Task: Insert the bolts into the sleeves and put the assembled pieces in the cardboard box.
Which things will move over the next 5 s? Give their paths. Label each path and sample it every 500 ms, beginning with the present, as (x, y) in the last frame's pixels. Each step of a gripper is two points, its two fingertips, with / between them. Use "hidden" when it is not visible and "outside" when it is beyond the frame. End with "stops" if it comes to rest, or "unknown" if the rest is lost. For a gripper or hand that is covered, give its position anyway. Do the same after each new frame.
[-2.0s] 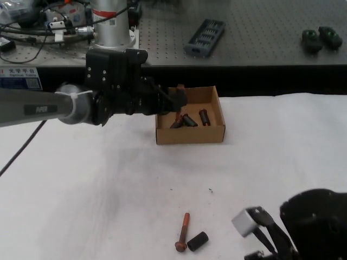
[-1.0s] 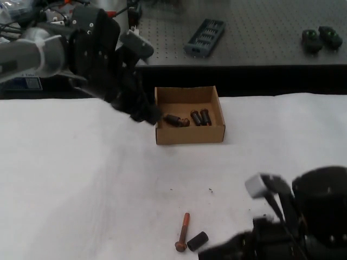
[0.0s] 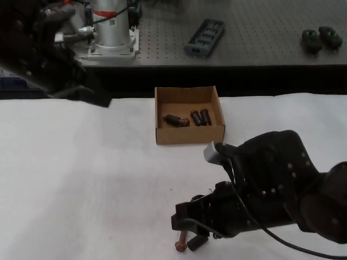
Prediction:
copper-colored bolt: (183, 233) (183, 233) (188, 236) (208, 244) (210, 252) hidden hidden hidden hidden hidden hidden
black sleeve: (198, 241) (198, 241) (202, 242) (223, 242) (237, 237) stops
robot's left gripper: (102, 101)/(109, 102) (81, 58)/(89, 59) (51, 19)/(60, 21) (43, 12)/(53, 14) (43, 14)/(53, 16) (42, 14)/(52, 16) (42, 13)/(52, 17) (108, 105)/(117, 114) (170, 208)/(176, 224) (167, 259)/outside outside
robot's right gripper: (177, 223)/(187, 223) (175, 220)/(190, 223) (185, 225)/(193, 227) (200, 234)/(204, 233) (198, 254)/(200, 249) outside (168, 257)/(169, 239) (242, 148)/(254, 140) (234, 154)/(244, 154) (236, 191)/(246, 193) (241, 190)/(251, 192)

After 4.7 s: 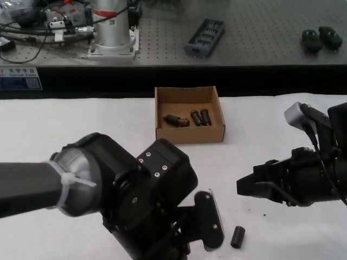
copper-colored bolt: hidden hidden hidden hidden hidden hidden hidden (173, 171) (120, 94) (97, 78) (97, 82)
robot's left gripper: outside outside outside outside outside outside outside (171, 163)/(176, 166) (118, 89)/(124, 90) (96, 74)/(103, 75) (96, 80)/(103, 81)
robot's right gripper: (242, 187)/(252, 189) (243, 205)/(252, 206) (264, 203)/(275, 202) (281, 229)/(289, 229) (280, 228)/(286, 228) (279, 228)/(285, 228) (282, 226)/(288, 228) (279, 214)/(288, 220) (244, 219)/(256, 228) (243, 216)/(256, 225) (237, 229)/(251, 238)

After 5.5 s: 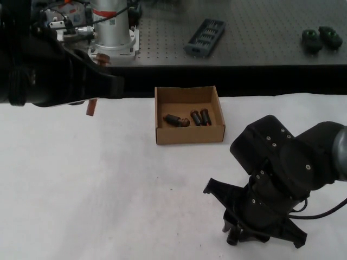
copper-colored bolt: (97, 84) (95, 84) (92, 80) (94, 75) (107, 103) (145, 101) (204, 112) (187, 150) (179, 147) (191, 164) (190, 164)
black sleeve: (234, 235) (242, 239) (255, 246) (255, 241) hidden (225, 213) (208, 212) (205, 209) (196, 211) (194, 214) (193, 210)
robot's left gripper: (96, 82)/(102, 83) (94, 80)/(101, 81) (92, 77)/(99, 78) (92, 76)/(99, 77) (106, 102)/(111, 103) (144, 99)/(148, 98) (198, 104)/(202, 104) (187, 147)/(190, 147) (179, 142)/(183, 143) (192, 162)/(196, 163) (191, 161)/(194, 162)
robot's right gripper: (228, 226)/(241, 234) (240, 240)/(252, 246) (252, 249)/(263, 253) (251, 244)/(260, 245) (241, 234)/(248, 230) (227, 226)/(233, 222) (206, 219)/(211, 215) (203, 219)/(208, 214) (194, 220)/(198, 216) (193, 223)/(197, 218) (193, 223)/(196, 219)

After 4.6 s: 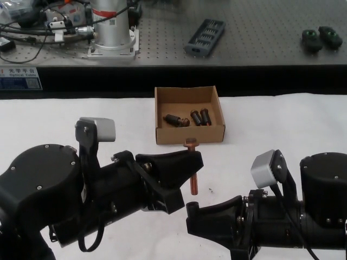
copper-colored bolt: (192, 166) (190, 164) (189, 165) (189, 169) (189, 173) (190, 176) (192, 177) (192, 177) (190, 175) (190, 177) (194, 183)
robot's left gripper: (192, 162)/(196, 163) (190, 160)/(193, 161) (186, 166)/(190, 166) (185, 167)/(189, 167) (188, 171)/(192, 171) (189, 174)/(193, 174) (193, 176)/(196, 177) (192, 176)/(196, 177) (190, 174)/(194, 174) (191, 175)/(195, 176) (195, 182)/(199, 182)

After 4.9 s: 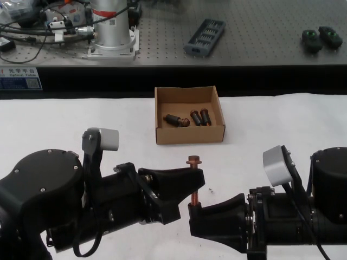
copper-colored bolt: (194, 184) (194, 178) (193, 172) (193, 174) (197, 185) (202, 200) (200, 182) (195, 127) (190, 96) (193, 88) (194, 97)
black sleeve: (196, 214) (197, 209) (198, 203) (199, 203) (200, 200) (201, 196) (200, 175) (194, 121) (190, 91) (193, 83) (194, 94)
robot's left gripper: (195, 182)/(199, 183) (196, 181)/(199, 182) (193, 172)/(197, 172) (195, 174)/(199, 175) (198, 180)/(201, 182) (190, 176)/(201, 185) (172, 158)/(182, 164) (156, 149)/(167, 151) (121, 160)/(136, 166) (73, 167)/(88, 172) (53, 152)/(69, 157)
robot's right gripper: (195, 224)/(198, 219) (198, 221)/(200, 215) (198, 211)/(200, 206) (198, 211)/(200, 206) (199, 213)/(201, 208) (200, 207)/(203, 202) (200, 184)/(203, 179) (194, 131)/(197, 130) (188, 98)/(192, 98) (193, 81)/(198, 82) (196, 91)/(201, 92)

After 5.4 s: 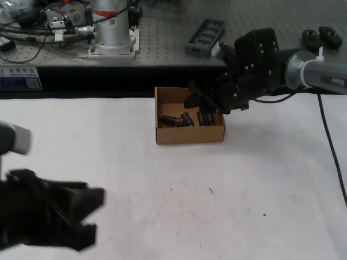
robot's left gripper: (79, 193)/(92, 198) (115, 203)/(129, 212) (87, 168)/(88, 168) (58, 215)/(58, 215) (44, 254)/(44, 254) (38, 229)/(39, 230) (15, 215)/(15, 215) (15, 215)/(15, 215) (15, 215)/(15, 215) (9, 213)/(10, 213) (9, 213)/(10, 213)
robot's right gripper: (189, 102)/(201, 106) (213, 93)/(220, 92) (248, 129)/(249, 129) (276, 194)/(277, 193) (287, 201)/(288, 200) (290, 195)/(291, 194) stops

